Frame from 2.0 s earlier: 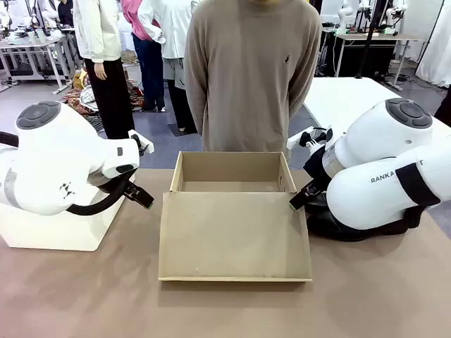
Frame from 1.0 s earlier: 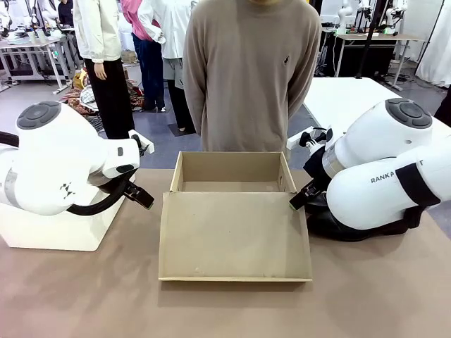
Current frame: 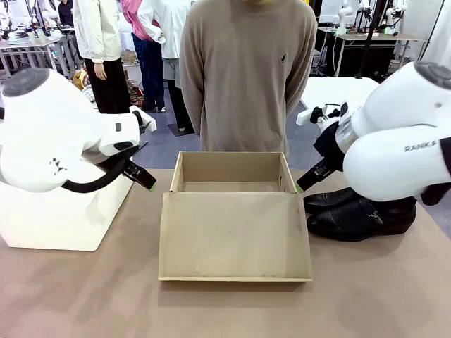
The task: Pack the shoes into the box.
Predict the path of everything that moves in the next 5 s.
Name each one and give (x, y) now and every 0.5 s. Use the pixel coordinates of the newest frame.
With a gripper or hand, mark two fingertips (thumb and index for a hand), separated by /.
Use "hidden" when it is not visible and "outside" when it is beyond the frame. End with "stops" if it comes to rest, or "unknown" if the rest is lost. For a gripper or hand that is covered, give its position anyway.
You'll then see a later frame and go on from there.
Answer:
white tissue paper: (60, 184) (60, 184) (60, 184) (60, 184) (60, 184) (60, 184) (60, 184) (60, 184) (59, 167) (74, 115) (151, 75)
hand on the left: outside outside outside outside outside outside (178, 168)/(173, 174) (132, 125)/(126, 131) (91, 125)/(77, 125) (112, 67)/(102, 71) (170, 55)/(155, 56)
hand on the right: outside outside outside outside outside outside (287, 168)/(290, 174) (287, 169)/(290, 175) (285, 167)/(289, 173) (266, 146)/(265, 157) (231, 98)/(213, 121)
robot's left gripper: (152, 188)/(129, 173) (145, 167)/(122, 150) (143, 154)/(125, 134) (134, 141)/(125, 121) (132, 134)/(124, 115) (137, 125)/(128, 107) stops
robot's right gripper: (323, 174)/(299, 189) (334, 163)/(310, 178) (337, 151)/(318, 168) (341, 134)/(329, 154) (337, 129)/(330, 148) (334, 129)/(330, 149) (338, 128)/(334, 147) (339, 129)/(336, 149) (366, 119)/(366, 141) (391, 119)/(394, 143) (393, 123)/(399, 145)

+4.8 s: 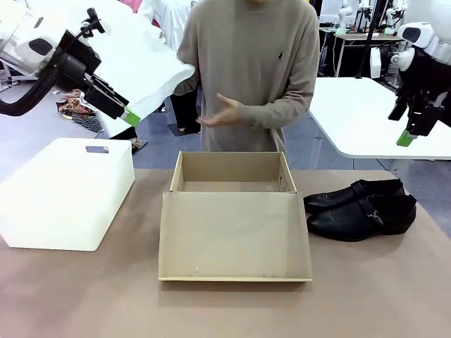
white tissue paper: (127, 62) (186, 96) (224, 141) (218, 181) (222, 199) (225, 182) (229, 164) (232, 155) (235, 177) (237, 199) (238, 199)
hand on the left: (162, 46)/(149, 44) (183, 68)/(164, 74) (214, 102)/(196, 112) (220, 172)/(213, 180) (212, 219)/(211, 227) (214, 182)/(210, 190) (215, 145)/(209, 152) (216, 122)/(207, 131) (220, 157)/(206, 175) (224, 192)/(204, 219) (224, 180)/(208, 206)
hand on the right: (217, 95)/(197, 120) (252, 103)/(236, 122) (275, 131)/(266, 146) (271, 158)/(270, 174) (271, 166)/(272, 181) (271, 170)/(267, 183) (271, 175)/(262, 186) (267, 176)/(254, 185) (243, 159)/(236, 168) (220, 143)/(218, 151) (228, 162)/(230, 171)
robot's right gripper: (393, 122)/(400, 145) (392, 120)/(399, 143) (389, 123)/(396, 146) (388, 129)/(398, 150) (381, 139)/(388, 159) (377, 143)/(383, 162) (377, 142)/(382, 162) (379, 149)/(385, 169) (377, 160)/(384, 179) (374, 162)/(380, 181) (372, 169)/(379, 187)

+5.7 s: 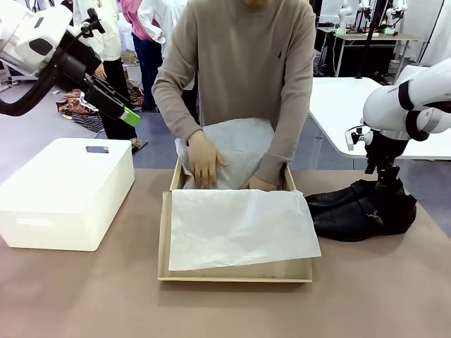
white tissue paper: (240, 198) (240, 202) (240, 210) (238, 210) (239, 212) (240, 215) stops
black leather shoe: (357, 197) (357, 197) (357, 196) (354, 194) (352, 191) (359, 185) (367, 178) (376, 168) (376, 167) (371, 163) (359, 151)
hand on the left: (225, 165)/(214, 188) (220, 192)/(209, 204) (230, 142)/(223, 156) (217, 168)/(210, 180) (205, 194)/(202, 208) (198, 163)/(192, 173) (196, 132)/(186, 137) (206, 155)/(202, 161) (206, 156)/(202, 163) outside outside
hand on the right: (240, 189)/(247, 199) (227, 151)/(235, 160) (254, 155)/(255, 167) (251, 170)/(256, 182) (239, 159)/(245, 177) (244, 145)/(249, 156) (260, 143)/(264, 147) (292, 168)/(296, 174) (286, 165)/(291, 173) outside outside
robot's right gripper: (369, 175)/(377, 192) (371, 182)/(375, 192) (373, 189)/(374, 191) (373, 189)/(373, 189) (371, 182)/(372, 183) (376, 181)/(376, 182) (387, 169)/(388, 170) (398, 158)/(398, 158) (398, 157)/(398, 158) (397, 157)/(397, 158) (390, 144)/(391, 144)

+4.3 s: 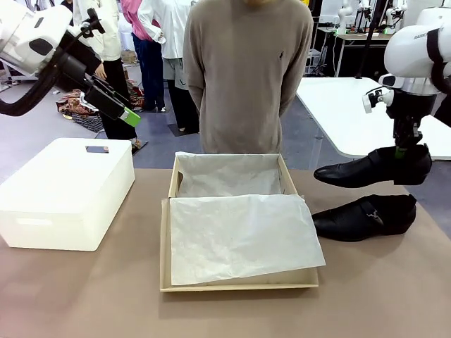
black leather shoe: (376, 168) (363, 155) (345, 144) (304, 142) (276, 150) (263, 155) (258, 157) (246, 162) (236, 167) (233, 176) (234, 184)
robot's right gripper: (397, 158)/(398, 159) (396, 150)/(396, 151) (370, 133)/(371, 134) (329, 131)/(329, 131) (293, 142)/(293, 142) (288, 145)/(288, 146) (287, 147)/(287, 147) (269, 152)/(269, 153) (260, 159)/(260, 159) (256, 166)/(256, 167) (257, 176)/(256, 177)

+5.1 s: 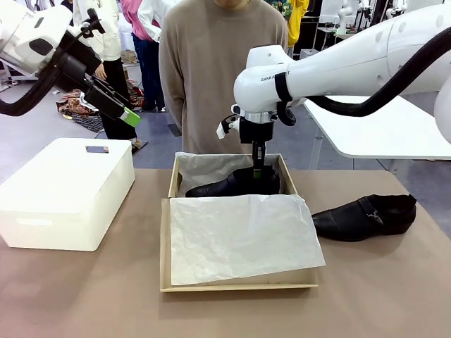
black leather shoe: (235, 186) (235, 188) (237, 192) (237, 192) (237, 192) (237, 192) (237, 192) (235, 189) (230, 184) (225, 180) (224, 181)
robot's right gripper: (257, 178)/(257, 178) (257, 178)/(256, 180) (257, 166)/(257, 174) (261, 152)/(261, 164) (261, 153)/(261, 165) (268, 143)/(268, 155) (304, 132)/(307, 148) (338, 146)/(343, 164) (341, 152)/(346, 170) stops

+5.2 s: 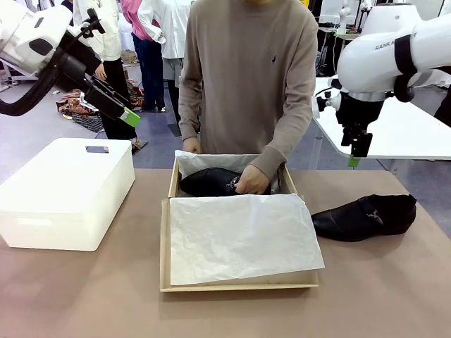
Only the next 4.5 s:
hand on the left: (199, 153)/(195, 158) (206, 151)/(199, 155) (202, 147)/(195, 149) (210, 147)/(202, 155) (225, 162)/(215, 180) (218, 176)/(209, 195) (213, 177)/(205, 192) (205, 167)/(199, 177) (199, 158)/(194, 165) outside
hand on the right: (236, 185)/(237, 192) (254, 153)/(257, 159) (267, 145)/(269, 154) (259, 151)/(261, 164) (237, 166)/(244, 184) (241, 177)/(253, 194) (247, 180)/(258, 194) (271, 173)/(278, 183) (290, 168)/(294, 173) outside
robot's right gripper: (345, 148)/(350, 166) (373, 149)/(379, 168) (387, 161)/(395, 181) (386, 165)/(394, 184) (386, 165)/(394, 185) (392, 174)/(400, 193) (387, 183)/(394, 201) (386, 187)/(394, 206) (382, 192)/(391, 210) (379, 195)/(388, 213)

